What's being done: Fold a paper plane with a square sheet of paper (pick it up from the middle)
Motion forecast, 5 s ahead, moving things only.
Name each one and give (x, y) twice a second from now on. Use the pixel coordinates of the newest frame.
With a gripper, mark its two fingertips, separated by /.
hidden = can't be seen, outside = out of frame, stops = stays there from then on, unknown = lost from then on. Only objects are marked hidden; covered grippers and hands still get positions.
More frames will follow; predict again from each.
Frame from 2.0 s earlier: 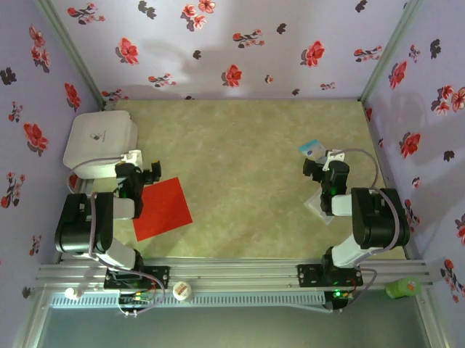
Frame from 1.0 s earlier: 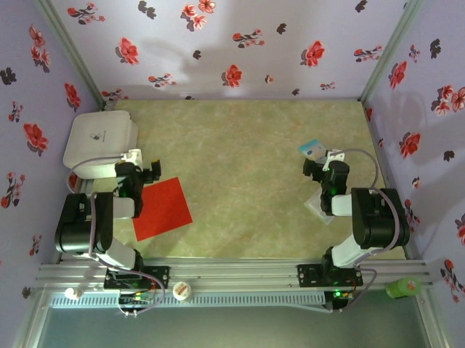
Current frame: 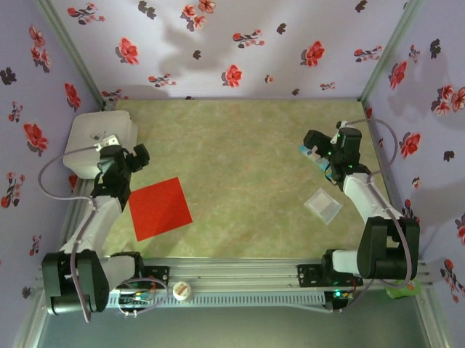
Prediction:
red square paper: (159, 208) (159, 208) (159, 208) (162, 206) (184, 197) (190, 195) (197, 194) (207, 192) (209, 192) stops
robot's left gripper: (114, 159)/(139, 148) (145, 192)/(167, 180) (152, 206)/(175, 194) (161, 210)/(185, 201) (189, 196)/(214, 194) (188, 179)/(212, 176) (180, 191)/(204, 188) (196, 189)/(220, 188) (199, 187)/(224, 186) (196, 181)/(222, 179) (199, 184)/(223, 181)
robot's right gripper: (311, 135)/(333, 146) (282, 154)/(298, 164) (271, 162)/(287, 171) (269, 163)/(285, 172) (274, 166)/(292, 177) (280, 165)/(299, 176) (277, 165)/(296, 175) (277, 165)/(296, 176) (280, 168)/(299, 179) (276, 169)/(294, 181) (275, 171)/(293, 182)

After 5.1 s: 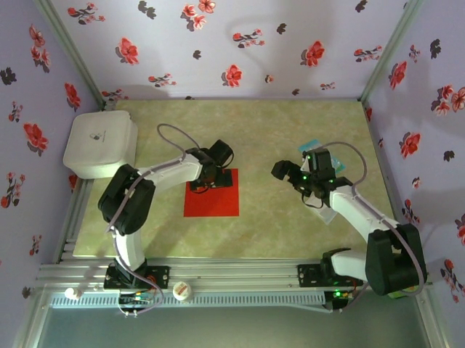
robot's left gripper: (200, 185)/(224, 182) (204, 185)/(228, 182) (200, 188)/(225, 187) (200, 189)/(225, 188) (200, 191)/(224, 191) (199, 191)/(224, 190) (199, 191)/(223, 190) (199, 192)/(223, 190) (200, 191)/(223, 190) (206, 189)/(219, 188) (211, 187)/(219, 186)

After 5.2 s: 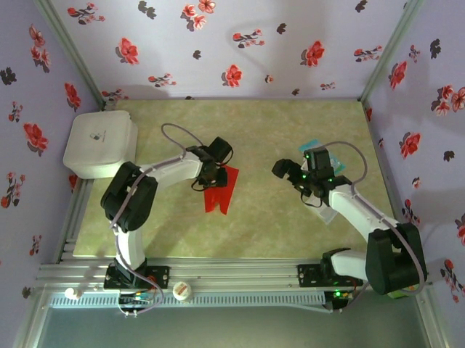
red square paper: (220, 188) (244, 172) (243, 179) (240, 184) (235, 185) (231, 185) stops
robot's left gripper: (214, 184)/(222, 183) (237, 171)/(245, 168) (238, 181)/(245, 178) (230, 184)/(240, 180) (222, 186)/(235, 181) (215, 184)/(228, 180) (212, 186)/(226, 182) stops
robot's right gripper: (276, 170)/(294, 182) (281, 163)/(299, 176) (274, 162)/(289, 174) (271, 162)/(284, 173) (271, 163)/(284, 174) (268, 166)/(281, 177) stops

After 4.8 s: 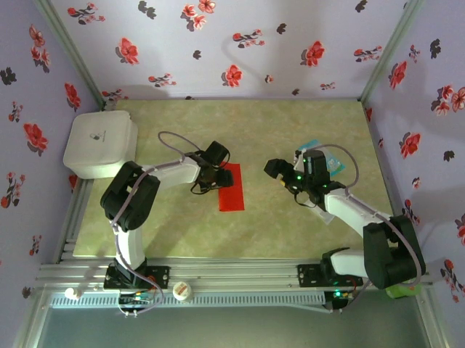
robot's left gripper: (213, 187)/(229, 183) (213, 187)/(229, 184) (212, 187)/(229, 184) (212, 187)/(229, 184) (212, 187)/(229, 184) (212, 187)/(229, 184) (212, 188)/(229, 184) (213, 187)/(229, 183) (209, 178)/(218, 174) (225, 174)/(226, 174) (224, 186)/(224, 186)
robot's right gripper: (265, 168)/(279, 179) (265, 168)/(279, 179) (265, 169)/(279, 180) (261, 171)/(274, 180) (247, 182)/(247, 182) (240, 185)/(240, 185) stops

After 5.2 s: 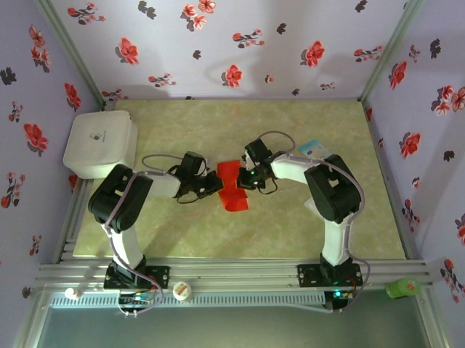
robot's left gripper: (223, 187)/(223, 187) (227, 186)/(227, 186) (225, 194)/(226, 194) (226, 194)/(226, 194) (226, 200)/(226, 200) (226, 199)/(226, 199) (228, 205)/(228, 205) (228, 211)/(228, 211) (227, 216)/(227, 216) (218, 196)/(219, 195) (221, 178)/(223, 177)

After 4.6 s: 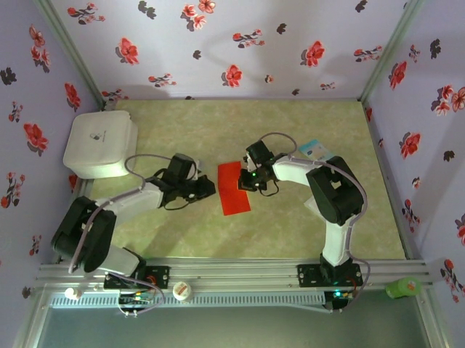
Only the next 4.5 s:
robot's left gripper: (215, 192)/(216, 191) (222, 178)/(223, 177) (221, 184)/(222, 183) (221, 178)/(222, 177) (220, 179)/(220, 178) (220, 177)/(220, 177) (220, 174)/(220, 174) (216, 171)/(216, 171) (212, 168)/(212, 168) (221, 169)/(221, 169)

